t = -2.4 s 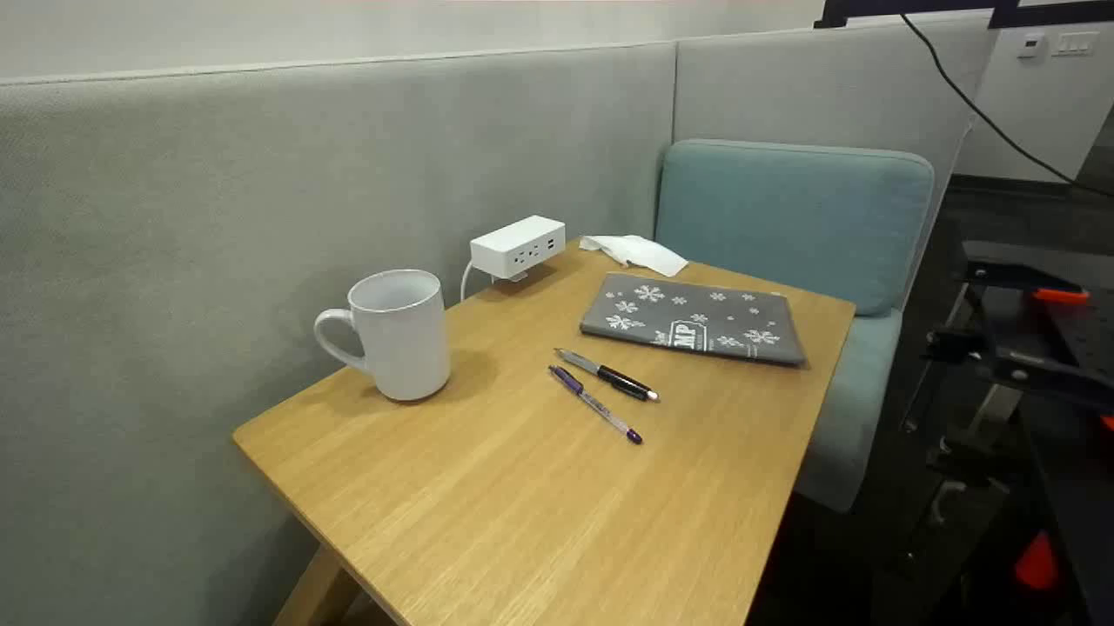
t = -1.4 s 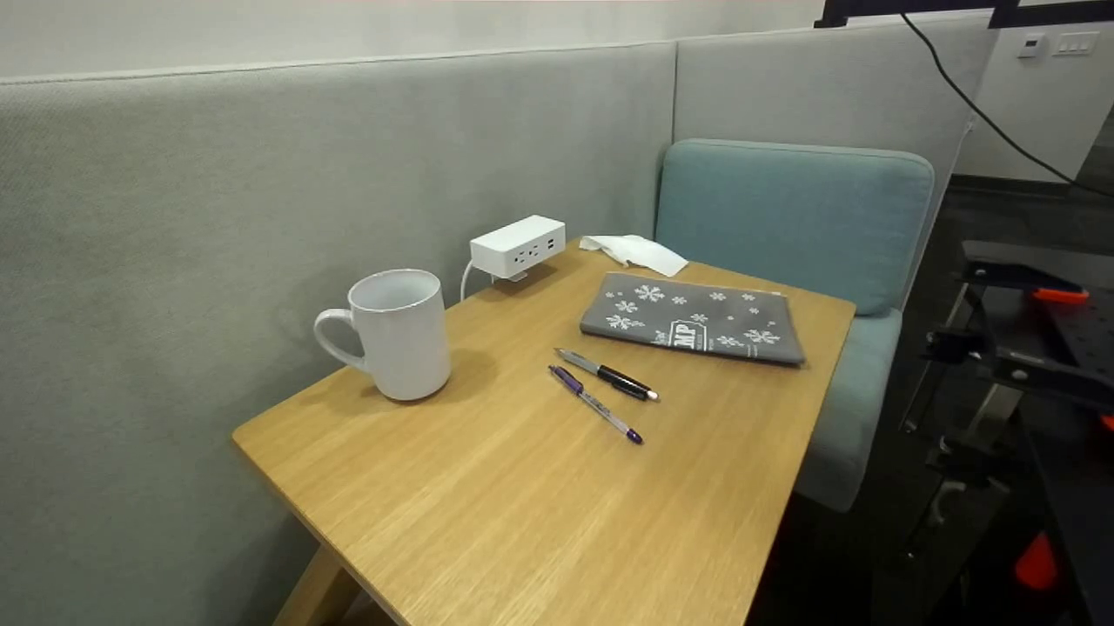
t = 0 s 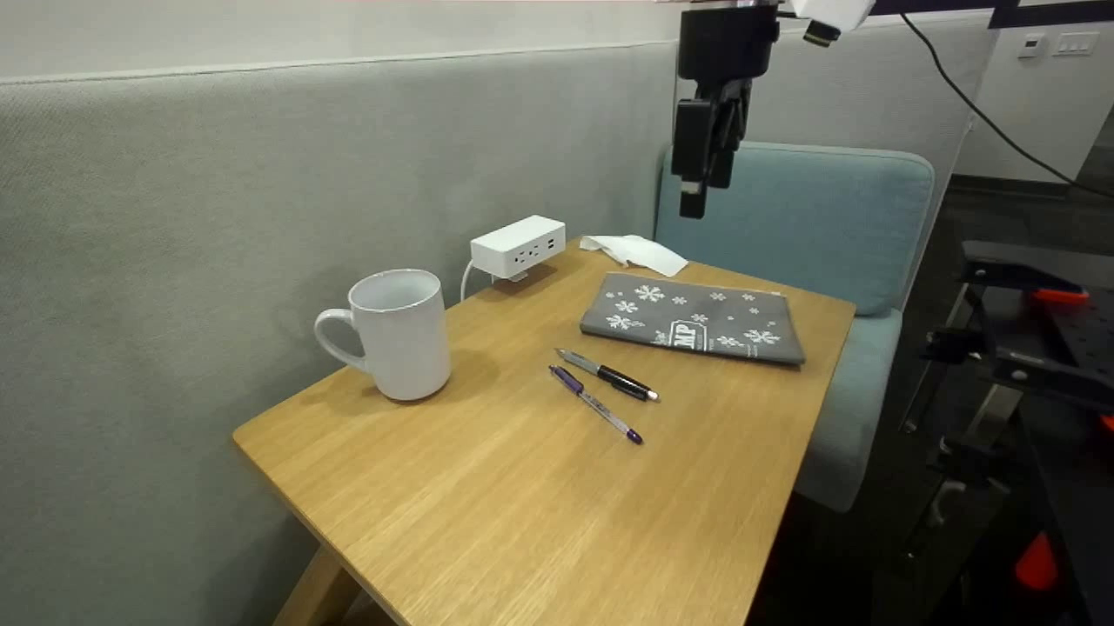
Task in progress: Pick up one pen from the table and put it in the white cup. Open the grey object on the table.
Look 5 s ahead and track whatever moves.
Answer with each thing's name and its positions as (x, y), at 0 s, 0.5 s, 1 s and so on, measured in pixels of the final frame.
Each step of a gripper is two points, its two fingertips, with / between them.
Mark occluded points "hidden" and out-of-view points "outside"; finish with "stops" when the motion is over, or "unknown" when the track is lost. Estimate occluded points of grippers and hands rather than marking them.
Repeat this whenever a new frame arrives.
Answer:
black and silver pen: (607, 374) (607, 374) (607, 374) (607, 374) (607, 374) (602, 372) (600, 370) (584, 338) (556, 332) (527, 328) (502, 325)
gripper: (714, 187)/(690, 215) (641, 258)/(607, 289) (622, 323)/(584, 355) (608, 333)/(569, 364) (596, 345)/(565, 371) (575, 357)/(566, 365) (575, 361)/(569, 366) (560, 327)/(554, 331) (509, 279)/(502, 281) (484, 294)/(477, 296) (489, 308)/(463, 317)

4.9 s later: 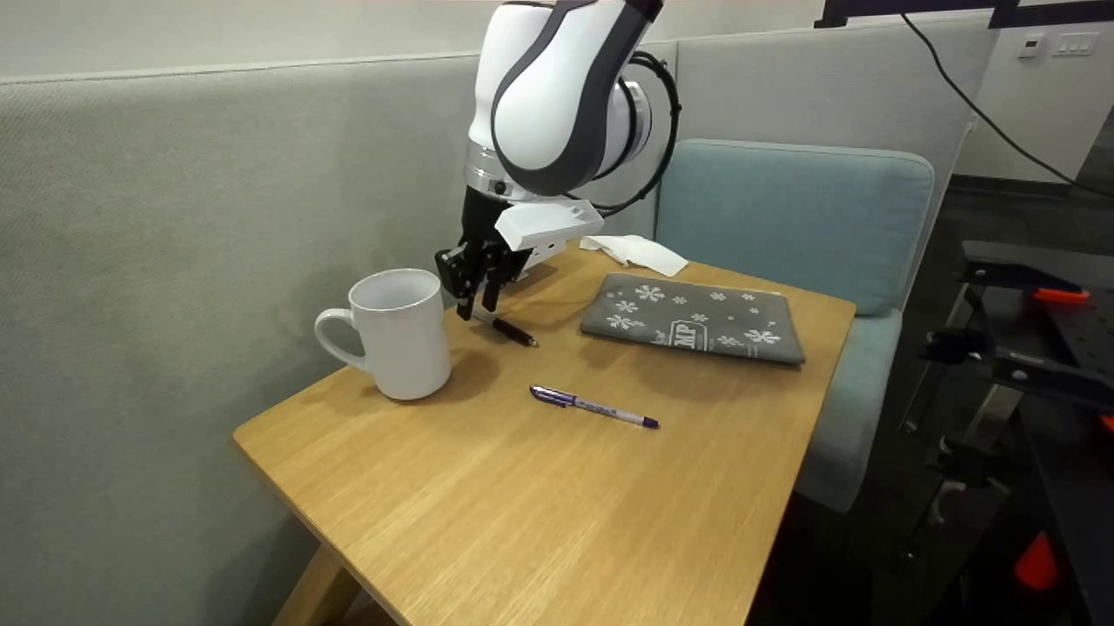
purple pen: (594, 407) (594, 407) (594, 407) (594, 407) (594, 407) (594, 407) (594, 407) (597, 394) (576, 360) (543, 317) (497, 262)
gripper: (487, 308)/(465, 316) (509, 282)/(460, 302) (563, 257)/(516, 283) (595, 283)/(560, 320) (603, 328)/(577, 371) (603, 349)/(582, 393) (597, 364)/(580, 403) (589, 382)/(583, 395) (583, 382)/(581, 388) (542, 322)/(538, 327) (482, 249)/(478, 254)

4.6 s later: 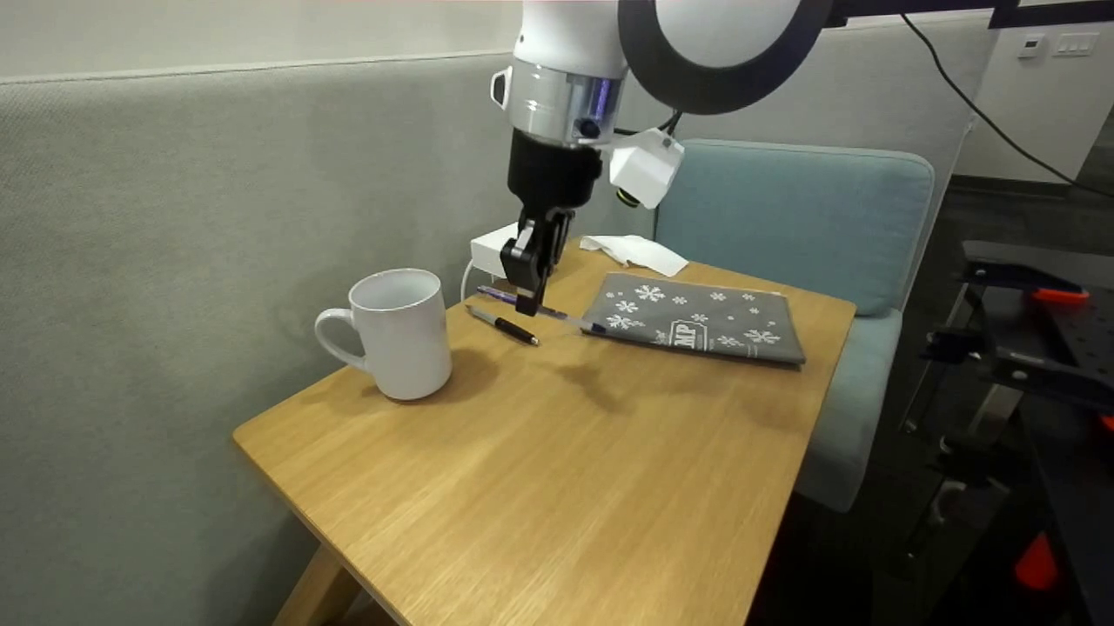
purple pen: (536, 308) (487, 251) (442, 202) (324, 143) (303, 143) (337, 188) (356, 225) (352, 248) (369, 288) (377, 307) (378, 308)
gripper: (529, 306)/(526, 311) (470, 232)/(465, 237) (434, 191)/(428, 196) (307, 122)/(297, 126) (290, 123)/(280, 127) (331, 173)/(322, 178) (356, 216)/(349, 221) (334, 229)/(327, 235) (345, 245)/(336, 252) (367, 230)/(323, 264) (421, 227)/(361, 266)

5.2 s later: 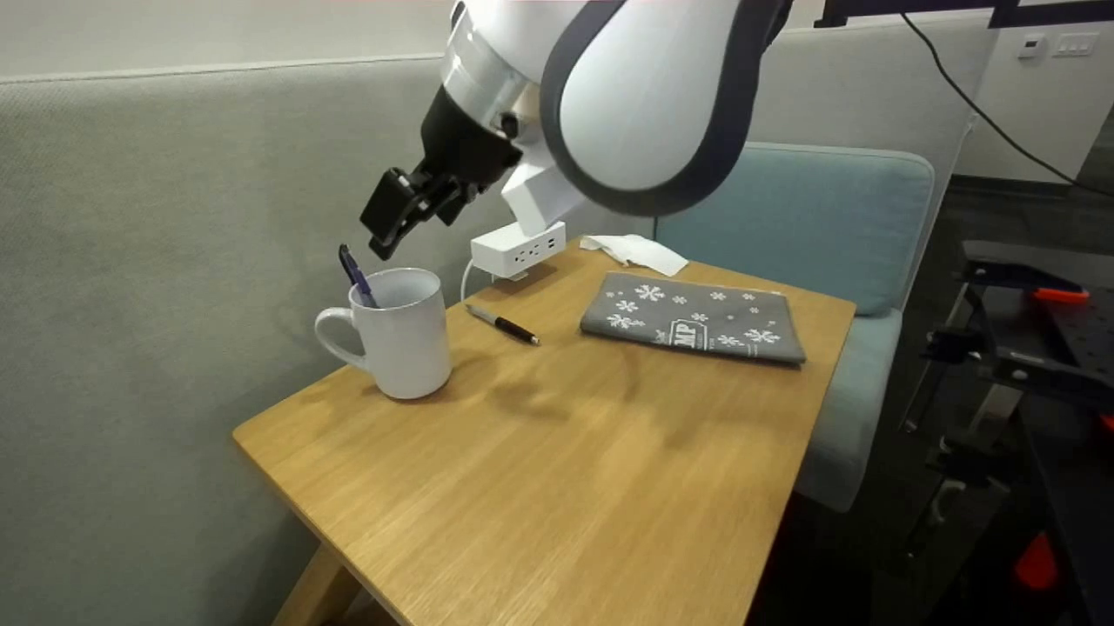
gripper: (441, 216)/(383, 248) (531, 206)/(484, 225) (611, 218)/(571, 235) (660, 219)/(634, 224) (698, 224)/(693, 228) (680, 215)/(671, 223) (688, 214)/(679, 219) (686, 238)/(680, 238) (670, 256)/(666, 252) (654, 267)/(652, 263) (642, 275)/(640, 271)

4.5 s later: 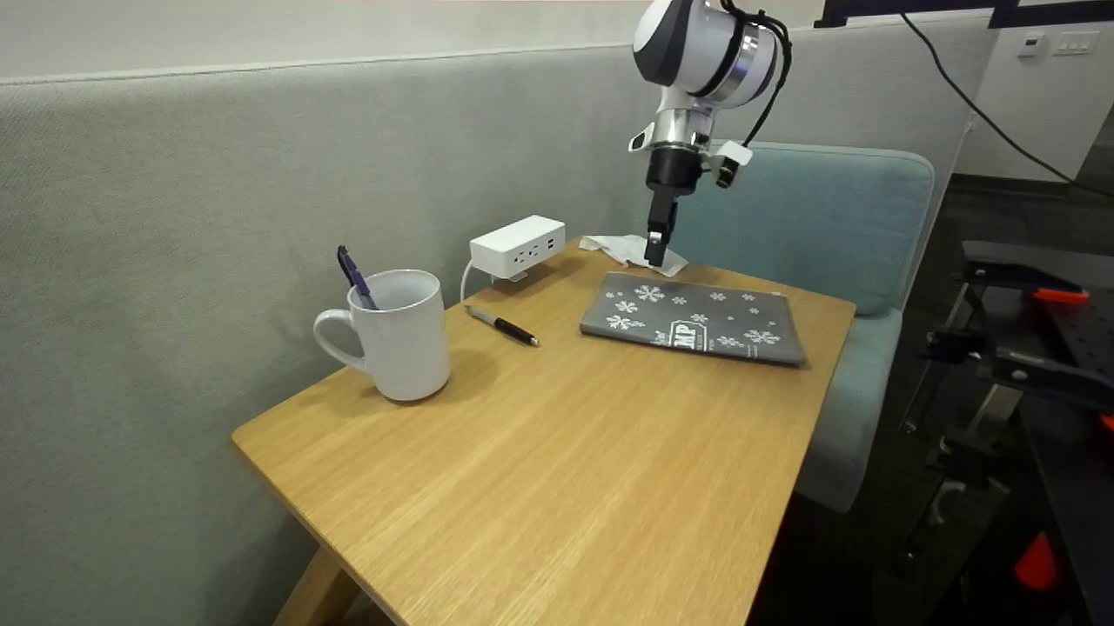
grey snowflake pouch: (694, 318) (696, 320) (697, 322) (697, 323) (689, 316) (689, 307) (702, 303) (709, 298) (720, 295) stops
gripper: (656, 266)/(653, 262) (642, 275)/(640, 271) (636, 281)/(635, 279) (636, 285)/(636, 285) (632, 273)/(632, 273) (633, 248)/(633, 248) (647, 231)/(647, 231) (642, 220)/(642, 220) (649, 214)/(649, 214) (651, 215)/(650, 215) (644, 204)/(644, 204)

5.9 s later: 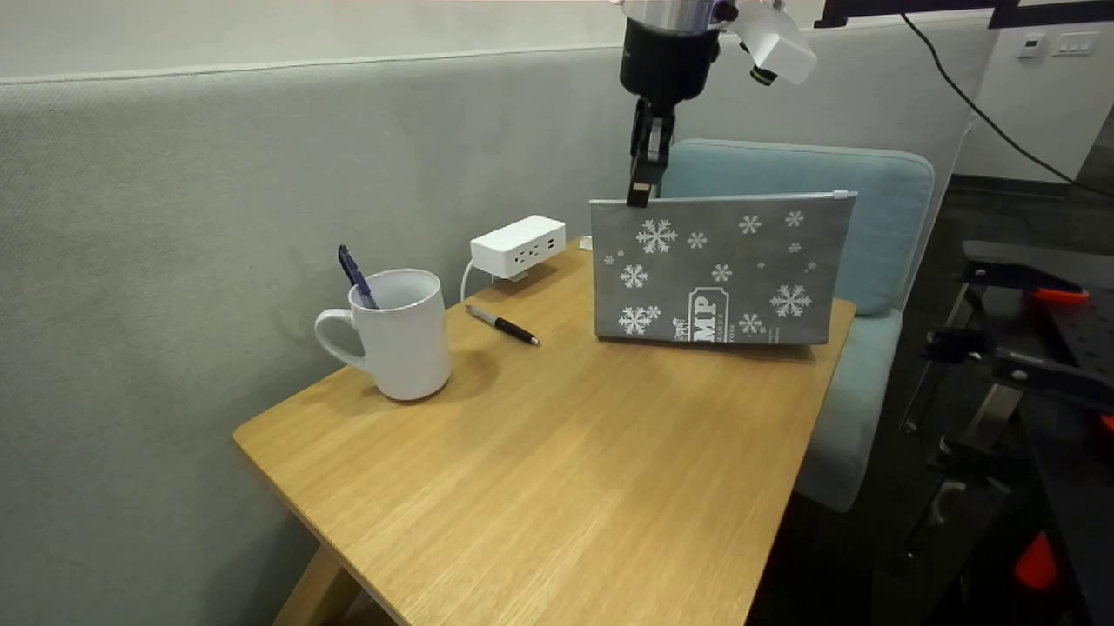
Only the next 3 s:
grey snowflake pouch: (715, 283) (728, 295) (736, 307) (741, 338) (745, 389) stops
gripper: (634, 203)/(634, 203) (645, 229)/(645, 230) (652, 248)/(652, 249) (639, 266)/(648, 295) (634, 265)/(661, 320) (633, 221)/(654, 256) (674, 148)/(699, 162)

